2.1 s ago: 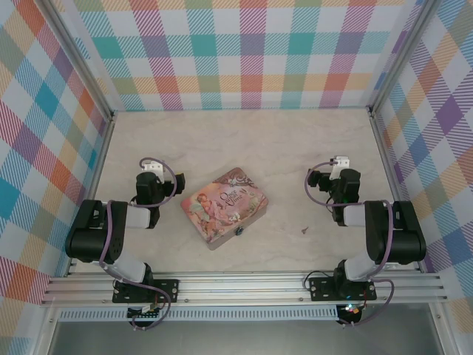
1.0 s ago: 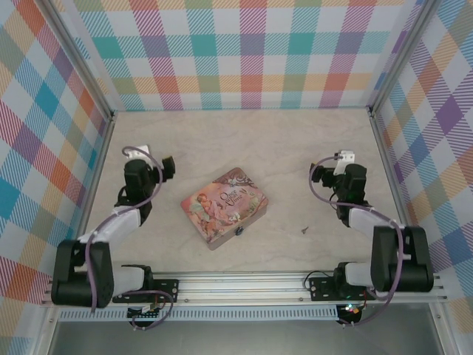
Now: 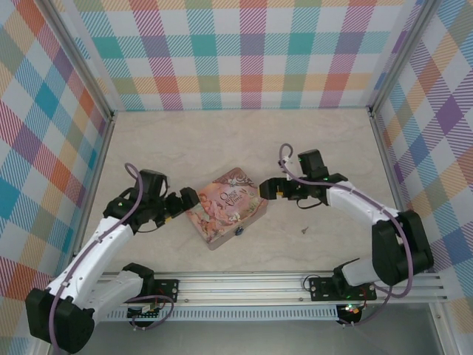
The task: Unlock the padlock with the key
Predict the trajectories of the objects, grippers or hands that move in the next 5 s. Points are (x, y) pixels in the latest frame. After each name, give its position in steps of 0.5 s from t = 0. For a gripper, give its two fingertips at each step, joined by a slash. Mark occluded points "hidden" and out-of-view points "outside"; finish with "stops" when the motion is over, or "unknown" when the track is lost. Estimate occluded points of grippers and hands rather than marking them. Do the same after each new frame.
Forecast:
pink illustrated tin box: (225, 208) (229, 196) (234, 184) (233, 181) (233, 178) stops
small blue padlock: (239, 231) (239, 219) (239, 208) (237, 205) (235, 202) stops
robot's left gripper: (174, 213)/(196, 200) (194, 216)/(212, 201) (198, 185)/(217, 170) (186, 163)/(207, 151) (181, 173)/(203, 163) (181, 170)/(202, 161) (181, 171)/(202, 161) (182, 171)/(203, 161) (205, 166)/(217, 151) (239, 164)/(240, 147) (253, 162)/(250, 147)
robot's right gripper: (259, 192)/(276, 192) (248, 193)/(265, 194) (248, 180)/(266, 181) (270, 178)/(293, 181) (296, 224)/(311, 227) (301, 230)/(308, 231) (303, 230)/(306, 231) (303, 228)/(304, 228) (291, 192)/(292, 192) (262, 157)/(262, 157) (247, 151)/(247, 151)

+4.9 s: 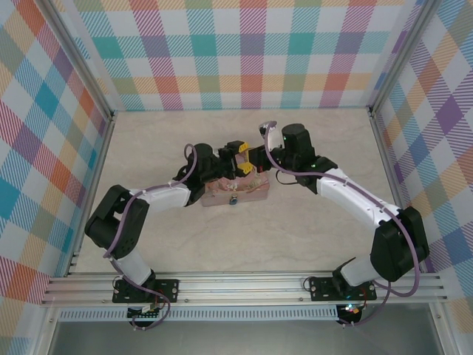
robot's left gripper: (252, 162)/(249, 147) (253, 157)/(251, 147) (252, 153)/(251, 151) (252, 153)/(251, 151) (252, 153)/(251, 150) (251, 154)/(251, 153) (251, 153)/(251, 153) (244, 131)/(244, 131) (252, 131)/(252, 131) stops
robot's right gripper: (248, 153)/(248, 153) (247, 151)/(248, 151) (248, 153)/(249, 153) (250, 154)/(250, 154) (251, 154)/(251, 154) (253, 154)/(254, 154) (260, 155)/(263, 154) (265, 151)/(271, 151) (259, 149)/(261, 146) (253, 150)/(254, 148) (253, 145)/(253, 143)

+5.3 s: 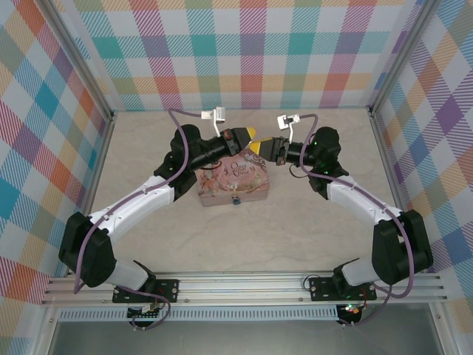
pink illustrated tin box: (233, 176) (233, 176) (233, 176) (233, 176) (232, 175) (232, 173) (233, 170) (234, 169) (235, 168) stops
small blue padlock: (236, 200) (234, 200) (235, 200) hidden hidden hidden (228, 193) (228, 192) (228, 191) hidden hidden
robot's left gripper: (255, 132)/(255, 132) (254, 132)/(254, 132) (234, 136)/(246, 136) (213, 197)/(232, 196) (220, 202)/(240, 201) (216, 193)/(235, 193) (222, 196)/(239, 198) (225, 195)/(240, 199) (228, 194)/(241, 197) (231, 192)/(240, 193) (233, 191)/(239, 191)
robot's right gripper: (250, 146)/(251, 145) (250, 146)/(250, 146) (256, 156)/(256, 156) (258, 172)/(258, 172) (254, 176)/(255, 176) stops

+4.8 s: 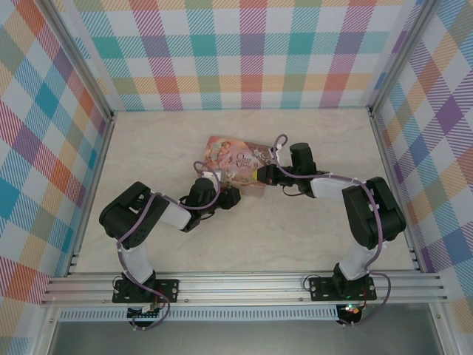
small metal key: hidden hidden hidden (261, 191) hidden hidden hidden (251, 188) (250, 189) (249, 188) (248, 186)
robot's left gripper: (232, 192)/(240, 192) (233, 191)/(238, 191) (233, 191)/(238, 190) (237, 187)/(241, 185) (239, 189)/(242, 187) (240, 191)/(243, 189) (240, 191)/(243, 188) (240, 184)/(243, 181) stops
robot's right gripper: (253, 176)/(254, 176) (254, 176)/(254, 176) (259, 178)/(259, 178) (259, 200)/(259, 200) (258, 204)/(258, 204) (254, 199)/(255, 199) (253, 198)/(253, 198) (253, 190)/(253, 190) (252, 192)/(252, 191) stops

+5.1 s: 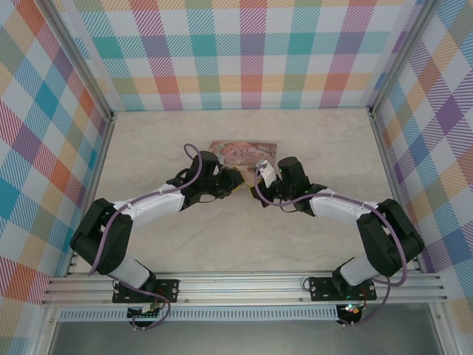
small metal key: (248, 186) (248, 186) (249, 187) (247, 185) (246, 183) (246, 185) (247, 190) (248, 195) (247, 198) stops
robot's left gripper: (241, 184)/(244, 181) (241, 184)/(244, 181) (241, 184)/(244, 181) (241, 184)/(244, 181) (241, 183)/(244, 180) (241, 183)/(244, 180) (244, 193)/(247, 190) (241, 198)/(249, 188) (221, 193)/(231, 180) (227, 199)/(232, 191) (236, 201)/(239, 194)
robot's right gripper: (249, 189)/(249, 189) (251, 191)/(251, 191) (250, 191)/(250, 191) (249, 189)/(249, 188) (248, 186)/(248, 186) (244, 185)/(245, 185) (248, 197)/(248, 196) (248, 202)/(248, 202) stops

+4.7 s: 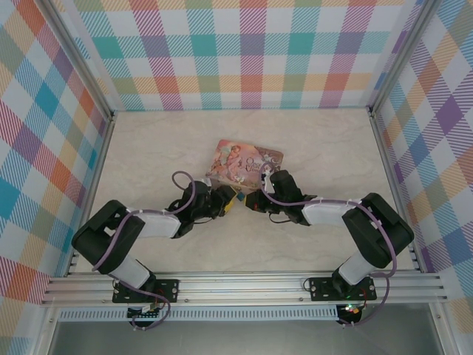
robot's left gripper: (232, 201)/(236, 193) (238, 200)/(240, 193) (241, 197)/(242, 193) stops
robot's right gripper: (244, 201)/(244, 201) (244, 202)/(244, 202) (244, 202)/(244, 202) (245, 201)/(246, 201) (253, 190)/(262, 189) (260, 188)/(272, 170) (257, 208)/(258, 188) (253, 205)/(253, 195) (248, 203)/(248, 196) (246, 198)/(246, 198) (247, 198)/(247, 198)

